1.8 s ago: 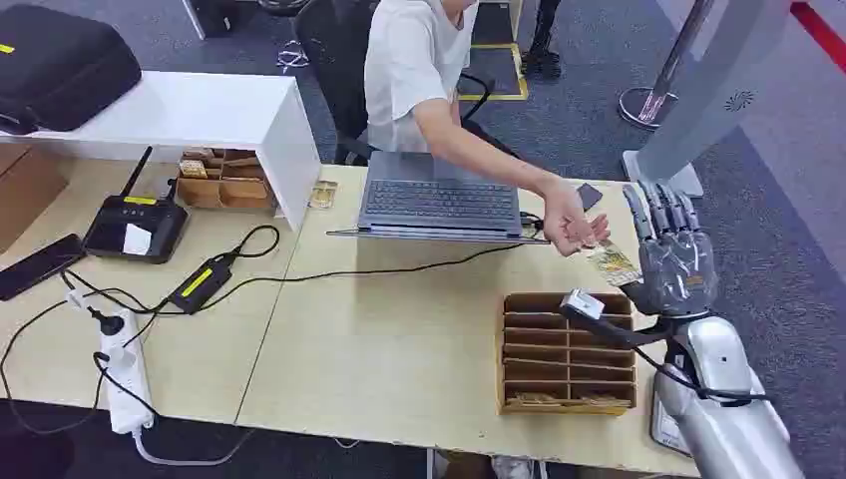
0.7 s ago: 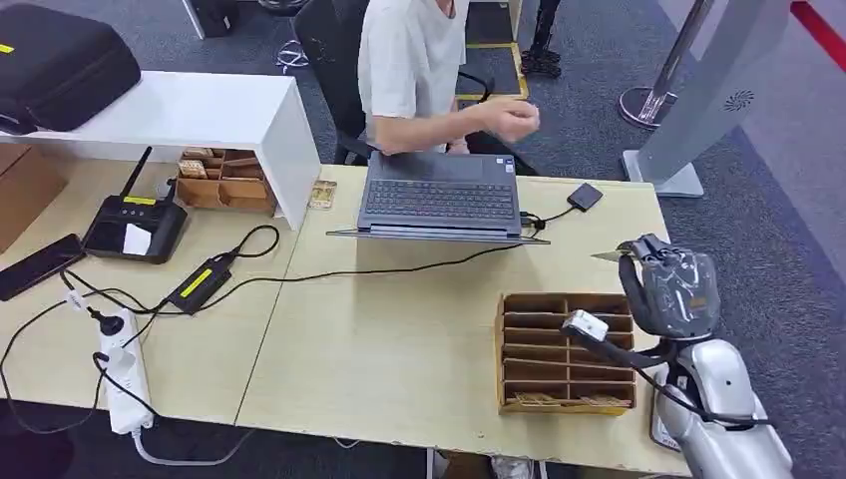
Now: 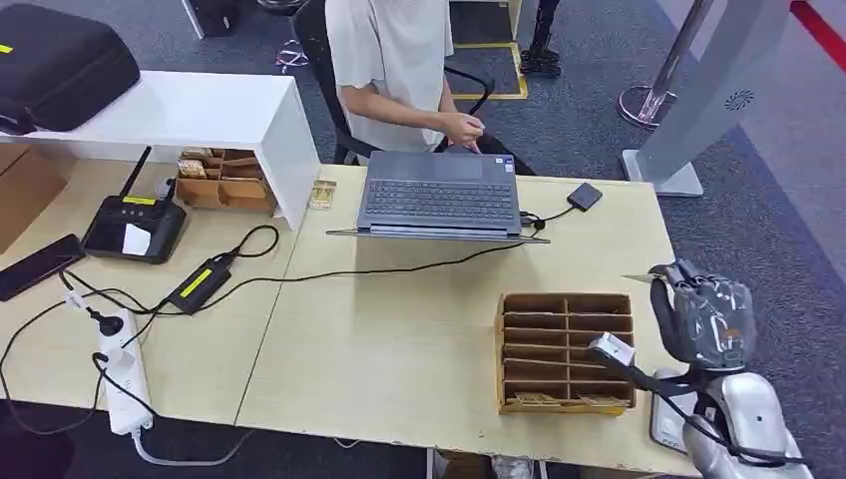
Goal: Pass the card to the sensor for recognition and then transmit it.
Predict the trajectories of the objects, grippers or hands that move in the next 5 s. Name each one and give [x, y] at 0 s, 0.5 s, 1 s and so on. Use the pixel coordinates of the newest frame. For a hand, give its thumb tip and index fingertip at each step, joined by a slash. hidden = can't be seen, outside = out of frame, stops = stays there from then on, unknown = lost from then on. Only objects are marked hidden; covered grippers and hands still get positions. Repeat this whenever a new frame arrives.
yellow printed card: [645, 278] [689, 314] [732, 349] [726, 385] [721, 415] [725, 428] [729, 440] [724, 425] [705, 371] [686, 317] [623, 256]
gray card reader: [682, 413] [682, 413] [682, 413] [682, 413] [680, 413] [670, 411] [659, 410] stops
robot hand: [656, 282]/[653, 270] [701, 320]/[709, 309] [745, 357]/[764, 348] [738, 391]/[755, 383] [732, 421]/[748, 413] [730, 434]/[745, 427] [728, 447]/[742, 440] [718, 433]/[729, 426] [696, 377]/[701, 368] [675, 321]/[673, 311] [617, 261]/[613, 248]
human hand on the left: [480, 124]/[478, 150] [455, 136]/[457, 152] [431, 147]/[436, 153] [434, 146]/[441, 151] stops

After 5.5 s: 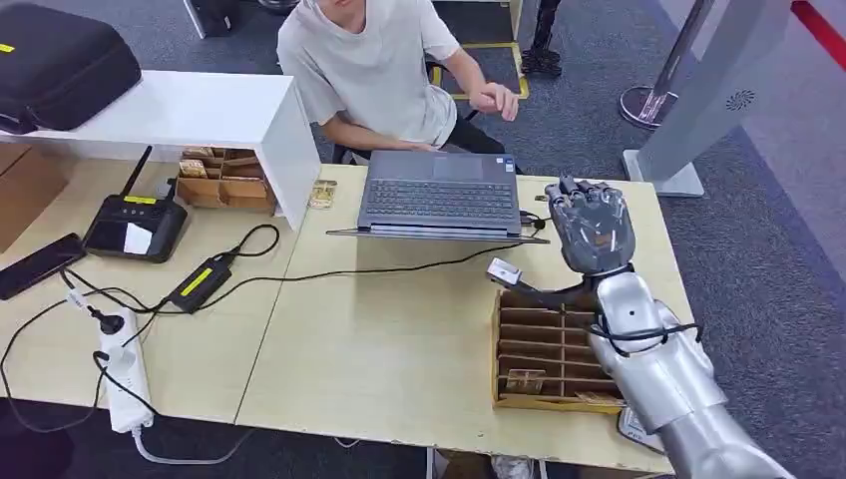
yellow printed card: [554, 197] [519, 183] [499, 179] [411, 168] [334, 181] [322, 192] stops
robot hand: [555, 204]/[550, 189] [533, 192]/[527, 177] [525, 196]/[512, 169] [521, 199]/[496, 150] [522, 231]/[505, 169] [549, 308]/[564, 251] [575, 359]/[593, 302] [597, 395]/[604, 335] [594, 421]/[593, 357] [583, 440]/[576, 371] [577, 446]/[566, 377]
human hand on the right: [486, 105]/[501, 110] [514, 172]/[535, 164] [502, 168]/[519, 158] [417, 153]/[418, 159] [340, 144]/[333, 166] [327, 163]/[321, 180] stops

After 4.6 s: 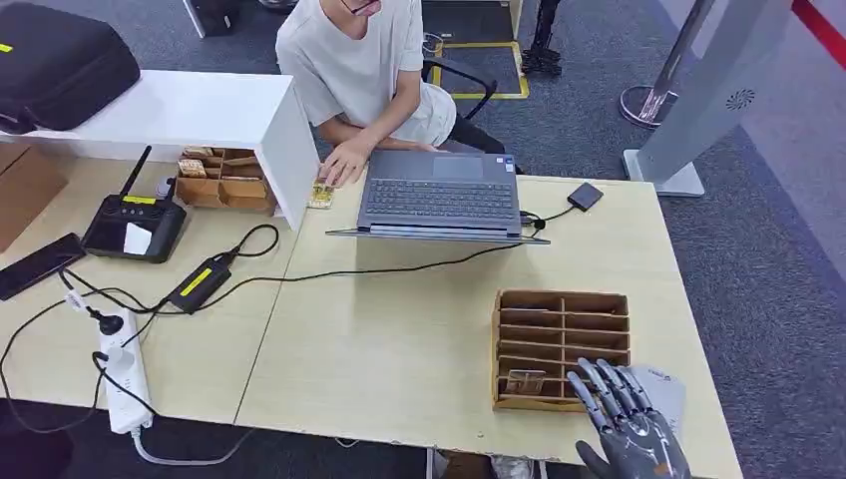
robot hand: [580, 445]/[571, 374] [580, 444]/[570, 375] [597, 436]/[588, 367] [600, 437]/[592, 367] [596, 440]/[589, 370] [604, 442]/[600, 371] [618, 442]/[615, 369] [624, 427]/[624, 388] [625, 416]/[629, 402] [623, 422]/[627, 409] [625, 434]/[632, 393]

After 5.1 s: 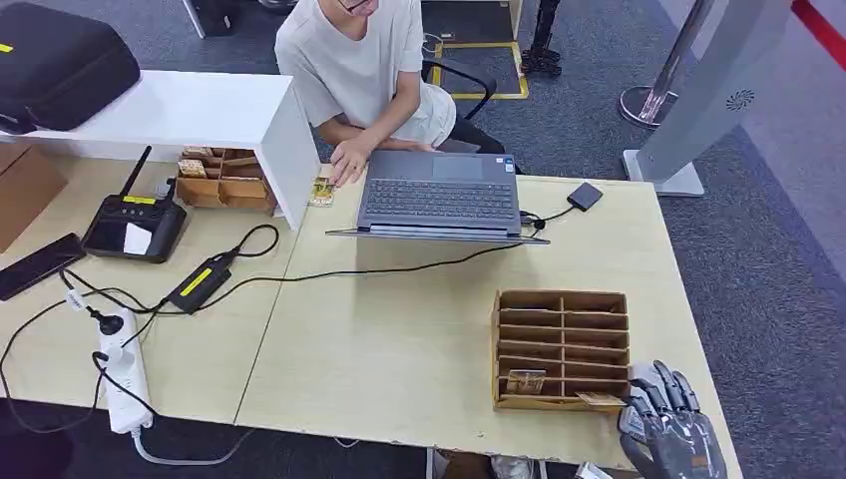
robot hand: [625, 437]/[633, 389] [625, 437]/[633, 388] [630, 439]/[635, 384] [636, 443]/[637, 379] [641, 447]/[639, 374] [632, 442]/[630, 369] [620, 435]/[617, 364] [605, 420]/[604, 370] [603, 404]/[606, 389] [604, 404]/[607, 389] [606, 395]/[609, 380]

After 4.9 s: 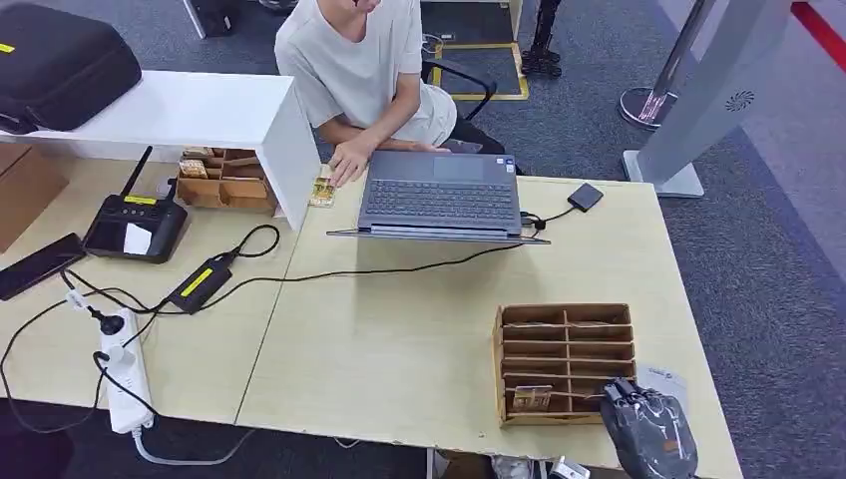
yellow printed card: [604, 397] [607, 357] [612, 304] [616, 267] [607, 245] [567, 199] [509, 167] [375, 189] [325, 191] stops
wooden slotted organizer: [564, 364] [563, 348] stops
robot hand: [605, 404]/[608, 388] [610, 361]/[612, 347] [619, 308]/[616, 296] [623, 269]/[618, 257] [614, 248]/[608, 235] [575, 203]/[568, 188] [551, 172]/[544, 147] [591, 190]/[582, 127] [662, 192]/[664, 123] outside outside
human hand on the right: [330, 165]/[330, 184] [330, 165]/[330, 184] [330, 167]/[330, 184] [329, 168]/[329, 182] [348, 165]/[347, 178] [449, 164]/[450, 175] [504, 165]/[507, 176] [373, 175]/[377, 187] [325, 173]/[329, 187] stops

